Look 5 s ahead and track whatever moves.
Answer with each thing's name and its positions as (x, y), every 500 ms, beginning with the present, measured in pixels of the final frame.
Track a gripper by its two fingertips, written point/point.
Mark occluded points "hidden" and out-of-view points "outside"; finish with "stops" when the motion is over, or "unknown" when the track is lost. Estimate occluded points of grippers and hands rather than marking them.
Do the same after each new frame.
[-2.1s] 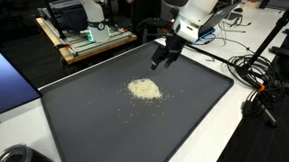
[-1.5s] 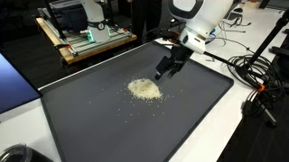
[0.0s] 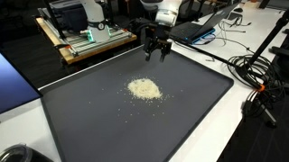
gripper: (148, 61)/(161, 62) (140, 62)/(154, 59) (133, 64)/(148, 58) (127, 66)/(141, 59) (122, 67)/(136, 60) (119, 70)/(133, 63) (120, 73)/(131, 66) (119, 75)/(129, 67) (115, 75)/(125, 63) (113, 73)/(123, 56) (130, 79)/(138, 62)

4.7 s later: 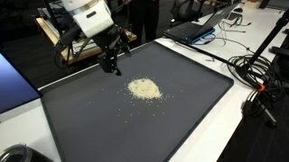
gripper: (118, 75)/(128, 58) (135, 80)/(142, 62) (147, 81)/(154, 66) (154, 78)/(165, 66) (153, 78)/(165, 68) (142, 79)/(155, 71) (137, 82)/(147, 74) (134, 87)/(141, 76) (133, 89)/(139, 79) (131, 91)/(137, 80) (133, 91)/(136, 84)

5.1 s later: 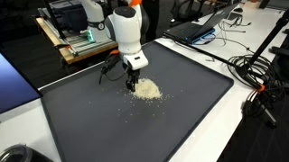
gripper: (133, 91)/(136, 84) (135, 88)/(135, 87) (135, 88)/(135, 87) (135, 88)/(135, 87) (134, 88)/(135, 87) (131, 90)/(133, 85) (128, 90)/(134, 79) (130, 81)/(139, 71) (132, 70)/(144, 63) (135, 63)/(148, 60) (143, 62)/(155, 61)

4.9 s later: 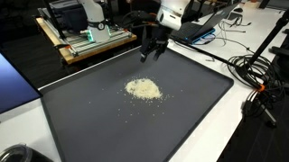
gripper: (143, 62)/(154, 61) (151, 61)/(161, 61) (157, 69)/(166, 69) (159, 75)/(169, 75) (165, 75)/(174, 74) (164, 75)/(174, 74) (157, 73)/(166, 71) (154, 73)/(163, 70) (140, 71)/(151, 67) (130, 66)/(143, 61) (129, 67)/(142, 60)

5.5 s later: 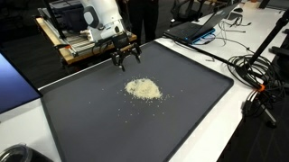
gripper: (126, 71)/(139, 63) (120, 76)/(135, 67) (113, 79)/(129, 68) (117, 81)/(132, 68) (120, 88)/(134, 74) (129, 91)/(139, 75) (135, 93)/(143, 75) (145, 91)/(149, 73) (156, 90)/(154, 73) (166, 86)/(161, 70) (164, 82)/(166, 68)

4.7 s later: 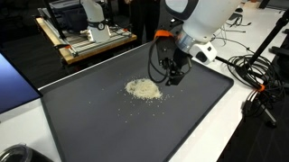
gripper: (166, 85)/(163, 69) (162, 79)/(167, 67) (157, 71)/(166, 62) (151, 71)/(162, 63) (140, 77)/(151, 70) (138, 79)/(148, 71) (139, 81)/(147, 71) (142, 86)/(148, 75) (143, 89)/(147, 78) (143, 89)/(147, 81) (145, 87)/(146, 85)

